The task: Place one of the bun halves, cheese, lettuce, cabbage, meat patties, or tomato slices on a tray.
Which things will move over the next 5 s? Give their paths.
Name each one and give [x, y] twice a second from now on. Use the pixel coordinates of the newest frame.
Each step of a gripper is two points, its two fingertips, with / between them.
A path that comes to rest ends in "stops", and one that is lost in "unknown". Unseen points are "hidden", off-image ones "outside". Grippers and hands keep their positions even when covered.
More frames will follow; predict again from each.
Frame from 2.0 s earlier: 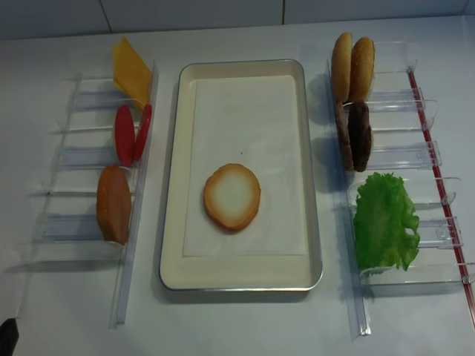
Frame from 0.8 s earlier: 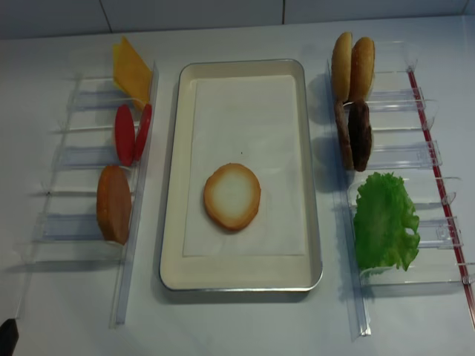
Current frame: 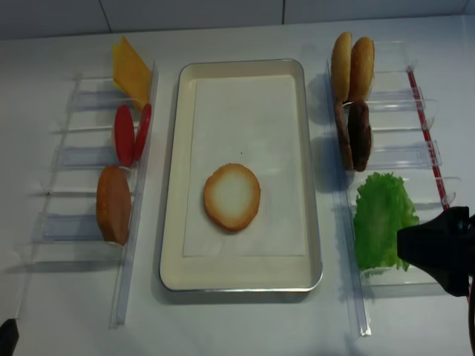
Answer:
round green lettuce leaf: [381, 221] [381, 221] [381, 221] [379, 221] [376, 221] [374, 221] [371, 221] [369, 218] [351, 211] [298, 197] [262, 190]
right gripper: [399, 244]/[407, 247] [384, 233]/[403, 237] [365, 223]/[393, 226] [353, 213]/[383, 215] [354, 209]/[379, 211] [359, 207]/[376, 208] [365, 205]/[374, 206] [367, 199]/[373, 200] [355, 193]/[361, 194] [301, 181]/[307, 183] [263, 174]/[269, 175]

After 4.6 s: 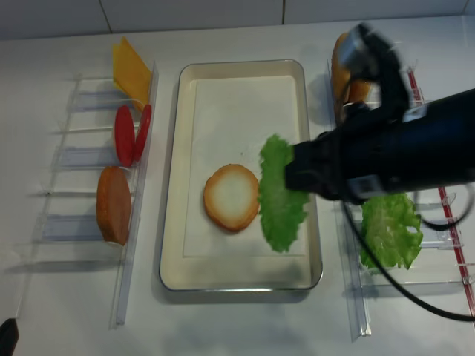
round green lettuce leaf: [284, 193] [253, 189] [223, 185] [220, 186] [226, 188] [231, 190] [233, 191] [235, 193] stops
right gripper: [286, 178]/[292, 179] [254, 172]/[260, 174] [222, 166]/[227, 168] [223, 168]/[228, 169] [234, 172]/[239, 173] [241, 175]/[247, 177] [239, 179]/[249, 180] [237, 182]/[251, 183] [242, 185]/[258, 183] [246, 188]/[264, 184] [253, 179]/[277, 170]

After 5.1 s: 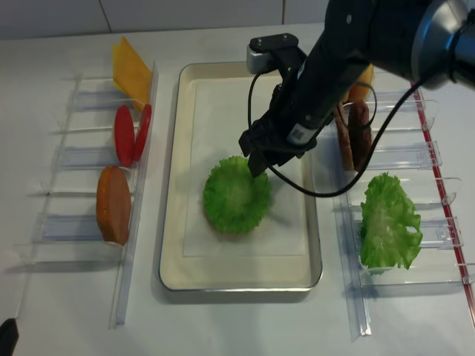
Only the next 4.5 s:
right gripper: [255, 176]/[280, 165] [263, 171]/[291, 160] [278, 156]/[309, 145] [331, 163]/[364, 162] [398, 207]/[434, 219] [466, 204]/[473, 219] outside outside outside outside

